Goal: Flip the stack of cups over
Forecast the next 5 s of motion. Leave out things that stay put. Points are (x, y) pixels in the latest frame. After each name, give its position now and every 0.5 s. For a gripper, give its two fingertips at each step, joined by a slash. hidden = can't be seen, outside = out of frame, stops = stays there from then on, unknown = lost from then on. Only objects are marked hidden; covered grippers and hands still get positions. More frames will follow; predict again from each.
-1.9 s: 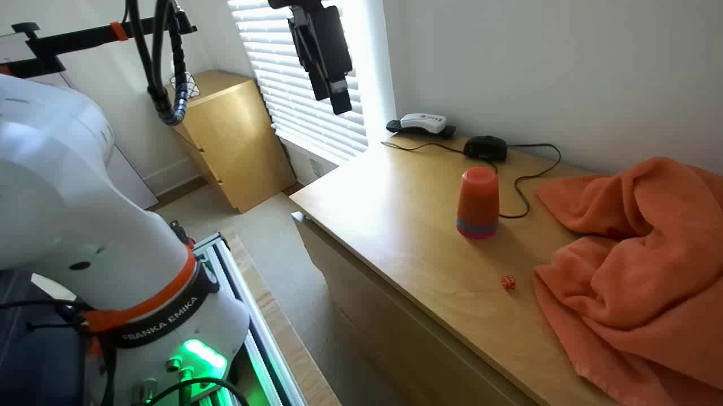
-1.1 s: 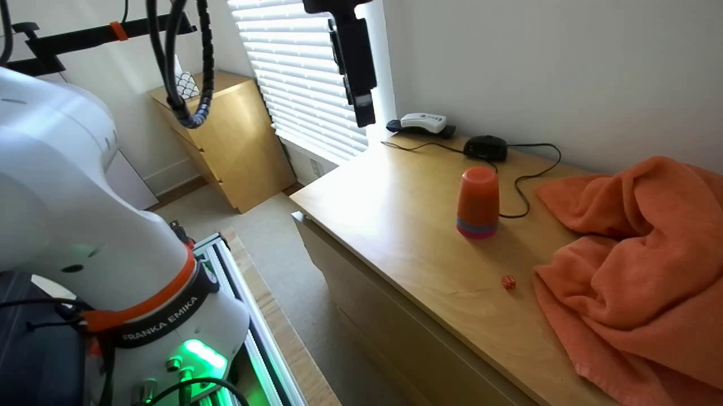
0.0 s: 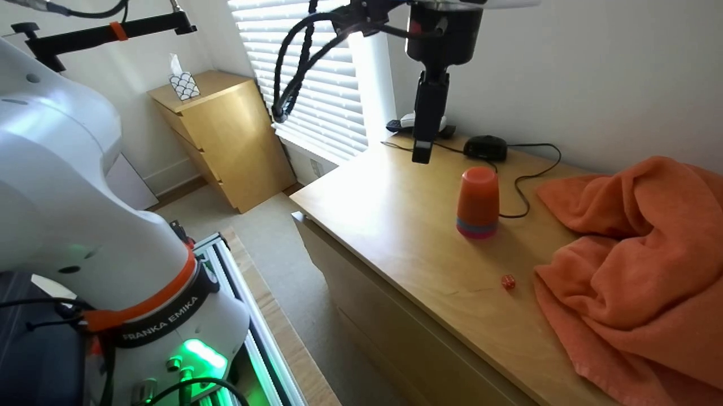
stack of colorful plastic cups: (478, 203) (478, 203) (478, 203) (478, 203) (478, 203) (478, 203) (474, 204) (469, 195) (469, 185) (474, 198) (475, 209)
gripper: (422, 163)/(426, 134) (440, 176)/(455, 144) (459, 183)/(480, 154) (463, 194)/(488, 168) (471, 194)/(498, 170) (465, 206)/(491, 185) (463, 206)/(482, 192) (460, 195)/(479, 184) (456, 179)/(476, 170) (460, 188)/(482, 178) (452, 201)/(477, 193)

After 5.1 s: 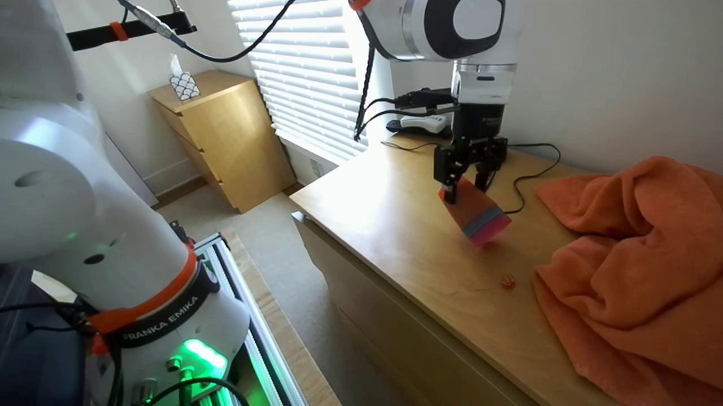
gripper: (451, 203)/(477, 195) (443, 209)/(469, 201) (439, 207)/(475, 196) (448, 191)/(491, 182) (469, 187)/(525, 188) (452, 183)/(505, 199) (451, 185)/(503, 202) (451, 187)/(499, 213) (456, 192)/(497, 226) (464, 196)/(488, 221) (473, 187)/(481, 195)

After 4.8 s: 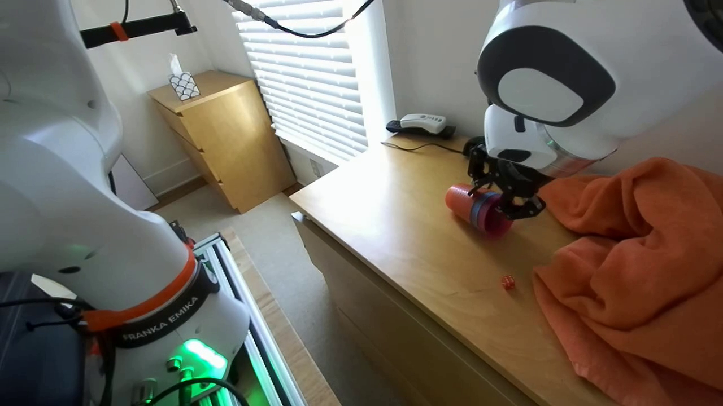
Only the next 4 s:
stack of colorful plastic cups: (479, 210) (479, 196) (474, 188) (471, 187) (466, 184) stops
gripper: (470, 195)/(482, 208) (470, 180)/(475, 185) (451, 181)/(457, 183) (452, 183)/(458, 184) (442, 178)/(458, 178) (429, 157)/(470, 151) (412, 144)/(453, 135) (423, 141)/(451, 125) (417, 142)/(434, 123)

